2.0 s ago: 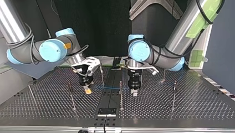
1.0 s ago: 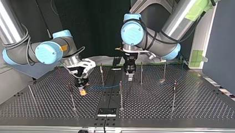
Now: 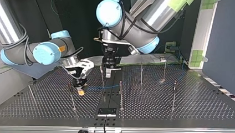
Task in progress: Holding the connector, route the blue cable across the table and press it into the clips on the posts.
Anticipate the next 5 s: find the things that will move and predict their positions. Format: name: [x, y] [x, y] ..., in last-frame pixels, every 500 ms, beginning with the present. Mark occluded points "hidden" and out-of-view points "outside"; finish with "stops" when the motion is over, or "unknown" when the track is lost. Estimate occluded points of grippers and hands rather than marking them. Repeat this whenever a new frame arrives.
blue cable with connector: [149, 73] [149, 73] [149, 73] [149, 73] [149, 73] [149, 73] [148, 73] [148, 72] [147, 71] [146, 70] [144, 69]
robot's left gripper: [108, 74] [106, 82] [109, 86] [108, 92] [108, 91] [109, 90] [108, 81] [113, 74] [113, 67] [114, 63] [114, 59]
robot's right gripper: [84, 90] [84, 90] [84, 90] [84, 90] [83, 90] [84, 90] [87, 84] [87, 79] [88, 70] [88, 64] [89, 59]

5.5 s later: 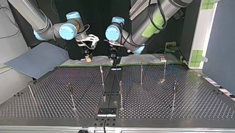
blue cable with connector: [143, 69] [142, 69] [142, 69] [142, 69] [141, 69] [141, 69] [139, 70] [138, 70] [137, 70] stops
robot's left gripper: [112, 63] [111, 65] [111, 67] [113, 73] [112, 74] [112, 75] [112, 73] [104, 64] [93, 58] [92, 57] [86, 66]
robot's right gripper: [90, 58] [86, 61] [85, 64] [82, 68] [80, 69] [78, 72] [75, 72] [72, 72] [71, 73] [68, 72] [67, 70]

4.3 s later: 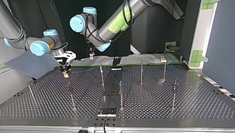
blue cable with connector: [137, 70] [136, 70] [136, 70] [136, 70] [136, 70] [136, 70] [136, 70] [135, 71] [132, 73] [128, 74] [126, 75]
robot's left gripper: [93, 57] [88, 61] [87, 66] [89, 68] [91, 70] [90, 73] [88, 72] [90, 72] [89, 74] [85, 75] [80, 76]
robot's right gripper: [69, 73] [67, 70] [67, 70] [67, 70] [68, 70] [68, 70] [68, 70] [66, 72] [62, 77] [57, 81] [53, 83]

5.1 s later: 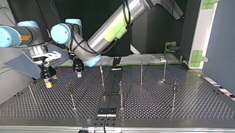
robot's left gripper: [80, 77] [79, 79] [82, 83] [84, 90] [86, 93] [83, 91] [84, 88] [83, 82] [78, 73] [77, 75] [80, 75]
robot's right gripper: [53, 83] [51, 84] [52, 85] [53, 85] [50, 87] stops

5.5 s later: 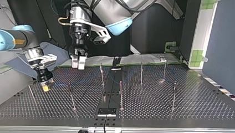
robot's left gripper: [78, 67] [83, 62] [90, 53] [101, 49] [120, 49] [126, 41] [133, 31] [135, 28] stops

